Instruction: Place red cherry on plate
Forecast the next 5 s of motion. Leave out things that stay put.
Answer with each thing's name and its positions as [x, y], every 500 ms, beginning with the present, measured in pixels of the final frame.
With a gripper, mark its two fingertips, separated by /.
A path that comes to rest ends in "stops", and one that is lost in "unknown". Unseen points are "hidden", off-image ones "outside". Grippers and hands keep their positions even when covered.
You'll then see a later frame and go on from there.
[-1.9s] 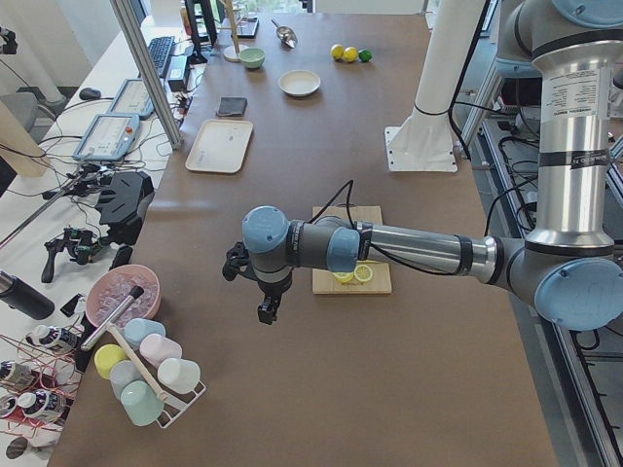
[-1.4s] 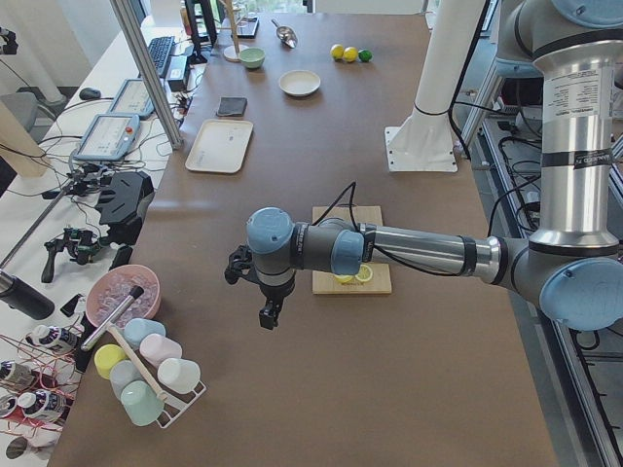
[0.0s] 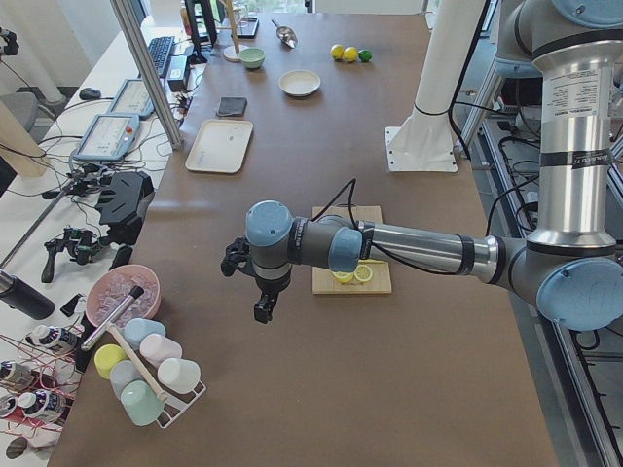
cream round plate: [299, 83] [299, 83] [299, 83] [299, 83] [299, 83] [299, 83] [299, 87] [300, 90] [304, 99] [315, 114] [326, 129]
robot's left gripper: [267, 318]/[282, 287] [269, 318]/[284, 287] [270, 318]/[285, 287] [269, 317]/[284, 286] [266, 314]/[279, 283] [264, 312]/[278, 282] [264, 312]/[278, 281] [266, 305]/[276, 274] [292, 274]/[294, 244] [316, 255]/[312, 230] [335, 239]/[329, 216]
robot's right gripper: [309, 13]/[306, 6] [311, 15]/[308, 9] [311, 26]/[307, 20] [305, 53]/[304, 47] [301, 74]/[301, 67] [302, 79]/[301, 74] [302, 78]/[302, 78] [300, 80]/[300, 79] [312, 96]/[312, 96] [327, 117]/[327, 117] [332, 124]/[332, 124]

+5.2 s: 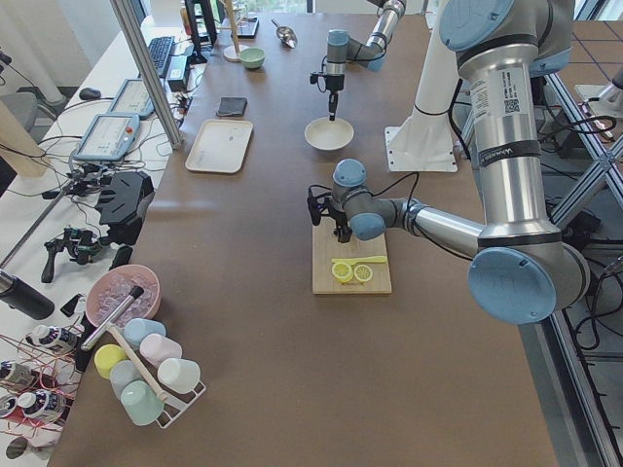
pair of dark red cherries: [340, 233] [340, 233] [340, 233] [340, 232] [340, 229] hidden hidden hidden [338, 140] stops
robot's left gripper: [339, 240]/[333, 217] [343, 243]/[337, 223] [341, 242]/[336, 223] [339, 236]/[337, 230] [339, 226]/[338, 222] [328, 173]/[326, 170] [331, 145]/[329, 142] [335, 143]/[334, 140] [335, 144]/[333, 138] [326, 156]/[322, 138] [296, 198]/[300, 178]
robot's right gripper: [333, 125]/[333, 125] [336, 128]/[336, 128] [336, 130]/[337, 127] [336, 128]/[338, 123] [333, 124]/[335, 119] [321, 106]/[324, 101] [314, 81]/[316, 76] [315, 67]/[316, 62] [315, 65]/[316, 60] [313, 59]/[313, 54] [310, 43]/[309, 37]

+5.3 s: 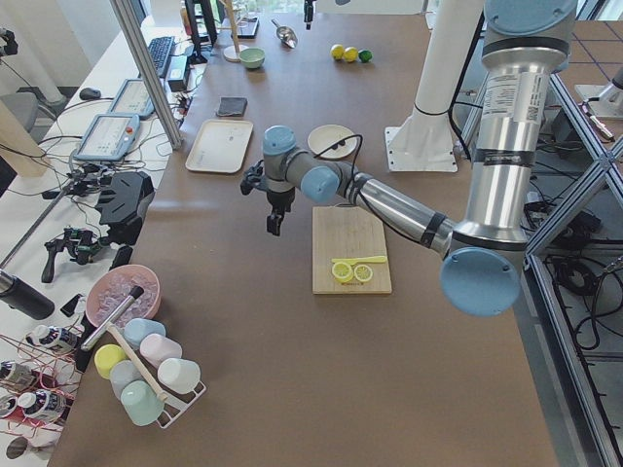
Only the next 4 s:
robot's left gripper: [275, 236]/[286, 214] [243, 316]/[263, 289] [252, 344]/[271, 314] [261, 344]/[279, 314] [262, 344]/[280, 313] [262, 343]/[280, 312] [259, 337]/[277, 307] [253, 323]/[274, 294] [254, 323]/[275, 294]
robot's right gripper: [310, 35]/[308, 28] [311, 29]/[309, 21] [312, 27]/[309, 19] [312, 23]/[310, 16] [312, 23]/[309, 16] [313, 22]/[310, 15] [314, 22]/[311, 15] [313, 17]/[310, 10] [313, 15]/[310, 9]

